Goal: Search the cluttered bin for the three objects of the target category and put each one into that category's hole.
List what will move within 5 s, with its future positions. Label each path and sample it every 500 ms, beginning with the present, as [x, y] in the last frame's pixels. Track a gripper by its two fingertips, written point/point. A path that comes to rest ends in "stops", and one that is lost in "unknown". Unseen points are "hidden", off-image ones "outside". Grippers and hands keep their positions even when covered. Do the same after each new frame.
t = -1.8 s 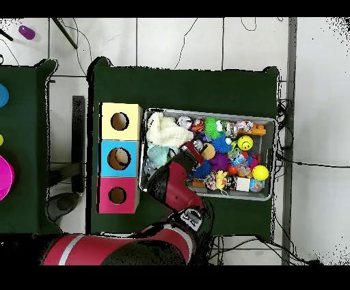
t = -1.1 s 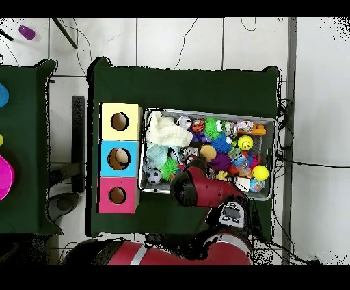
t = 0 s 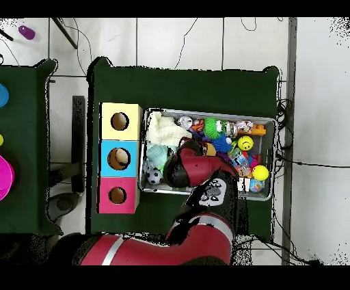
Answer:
gripper: [200, 137]/[200, 137] [201, 133]/[201, 133] [203, 129]/[203, 129] [202, 127]/[202, 127] [201, 127]/[201, 127] [201, 127]/[201, 127] [201, 126]/[201, 126] [194, 124]/[204, 125] [193, 123]/[203, 124] [197, 124]/[199, 124] [198, 124]/[198, 124]

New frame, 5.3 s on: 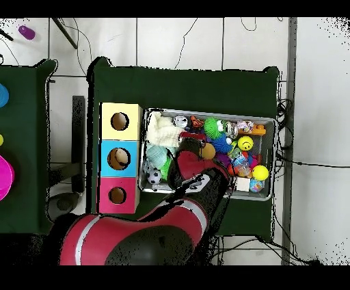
crushed orange can: [196, 122] [196, 122] [200, 121] [203, 120] [201, 118] [198, 120] [196, 125] [193, 127] [189, 127] hidden hidden
gripper: [198, 124]/[198, 124] [198, 123]/[198, 123] [202, 124]/[202, 124] [206, 123]/[206, 123] [202, 119]/[202, 119] [199, 121]/[199, 121] [197, 129]/[197, 129] [195, 131]/[195, 131] [191, 132]/[191, 132] [200, 156]/[200, 156] [202, 164]/[202, 164]

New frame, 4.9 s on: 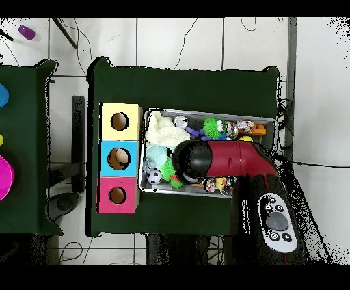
crushed orange can: hidden hidden hidden hidden [176, 179] [170, 181] [156, 182] [141, 188] [138, 191] [140, 192] [133, 192]
gripper: [203, 165]/[203, 165] [197, 162]/[197, 162] [184, 157]/[184, 157] [179, 160]/[179, 160] [178, 176]/[178, 176] [178, 178]/[178, 178] [163, 177]/[163, 177] [145, 183]/[145, 183] [141, 190]/[141, 190] [145, 190]/[145, 190] [142, 188]/[142, 188]

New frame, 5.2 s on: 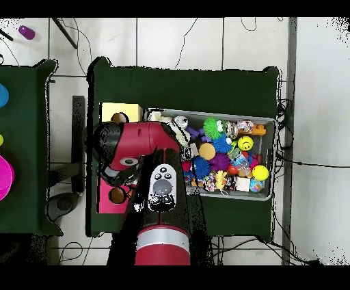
crushed orange can: [130, 192] [121, 192] [115, 192] [109, 192] [100, 197] [102, 203] [105, 209] [110, 210] hidden hidden hidden
gripper: [138, 189]/[138, 189] [133, 190]/[133, 190] [127, 191]/[127, 191] [119, 190]/[119, 190] [106, 193]/[106, 193] [109, 198]/[109, 198] [111, 205]/[111, 205] [117, 210]/[117, 210] [127, 207]/[127, 207] stops

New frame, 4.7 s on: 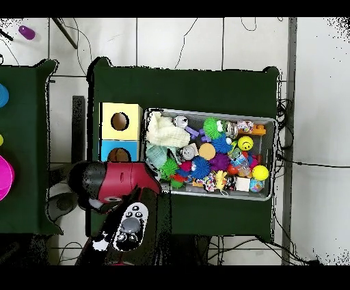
gripper: [127, 207]/[127, 207] [127, 206]/[127, 206] [128, 205]/[128, 205] [127, 201]/[127, 201] [125, 197]/[125, 197] [124, 192]/[124, 192] [127, 193]/[127, 193] [128, 190]/[128, 190] [130, 188]/[132, 190] stops

